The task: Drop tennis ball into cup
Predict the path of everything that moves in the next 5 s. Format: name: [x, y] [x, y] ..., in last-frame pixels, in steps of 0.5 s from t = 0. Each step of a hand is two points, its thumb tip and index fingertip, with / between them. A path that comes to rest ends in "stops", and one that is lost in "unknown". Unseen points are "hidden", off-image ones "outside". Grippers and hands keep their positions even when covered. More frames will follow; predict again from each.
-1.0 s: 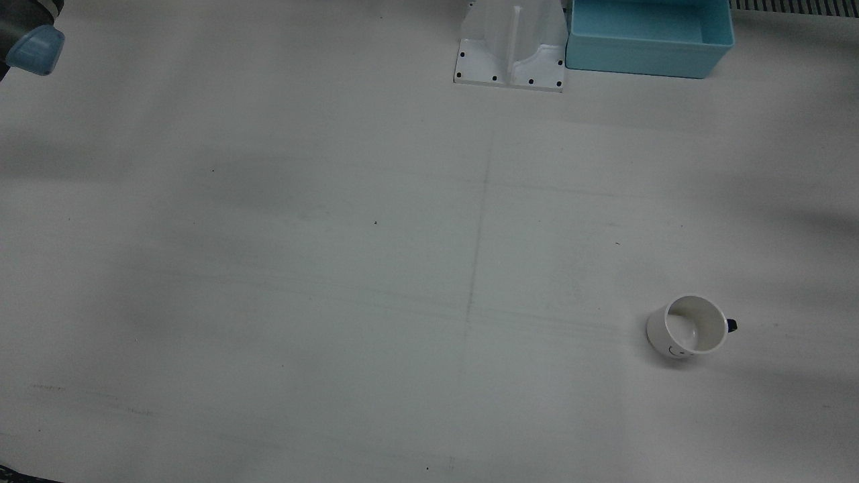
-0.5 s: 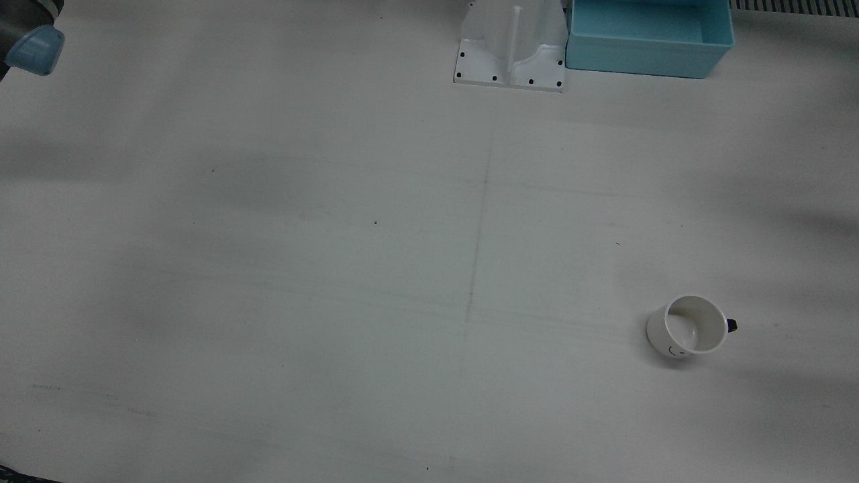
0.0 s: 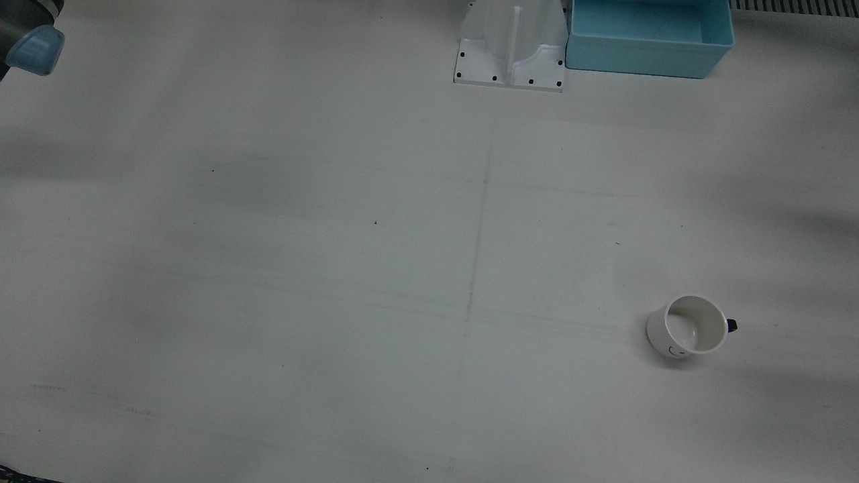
yellow-green tennis ball: hidden hidden hidden hidden [839, 254] [810, 272] [772, 297] [762, 302] [753, 303] [723, 314] [693, 325]
five-fingered robot hand: outside outside outside outside [781, 235]/[788, 256] [755, 252]/[758, 275] [719, 275]/[717, 300] [711, 278]/[717, 349] [713, 275]/[726, 393] outside outside

